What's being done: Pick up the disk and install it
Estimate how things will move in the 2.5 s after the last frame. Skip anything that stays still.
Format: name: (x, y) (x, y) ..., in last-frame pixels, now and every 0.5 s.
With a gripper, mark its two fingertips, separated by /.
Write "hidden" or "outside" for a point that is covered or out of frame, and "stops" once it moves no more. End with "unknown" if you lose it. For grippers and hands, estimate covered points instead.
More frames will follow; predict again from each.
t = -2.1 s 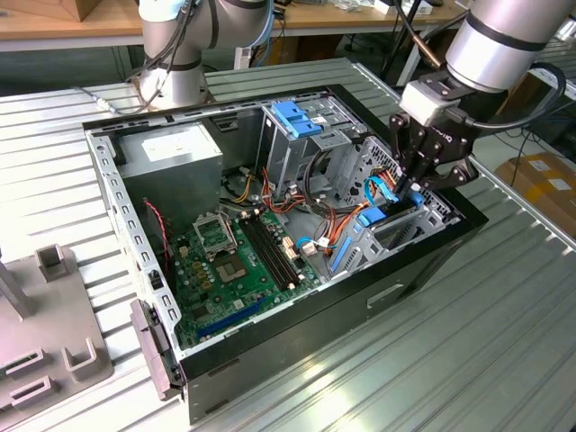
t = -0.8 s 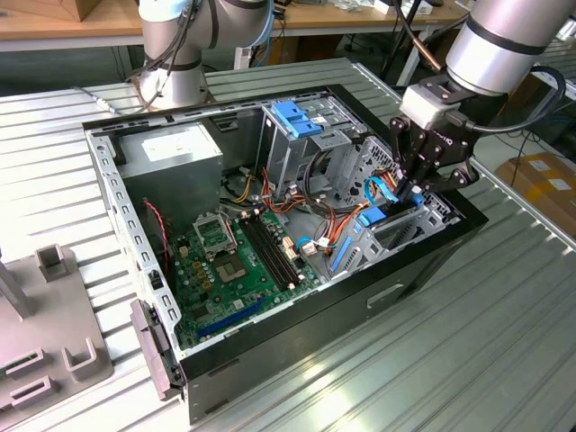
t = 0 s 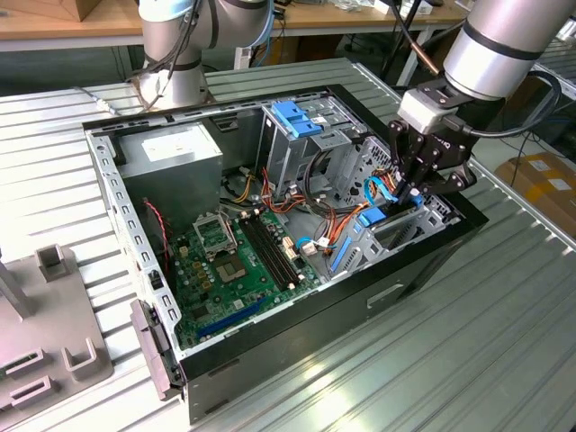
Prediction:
gripper: (401, 195)/(404, 198) (400, 196)/(403, 199) (396, 193)/(406, 203) (395, 189)/(411, 204) (402, 176)/(418, 192) (398, 174)/(415, 190)

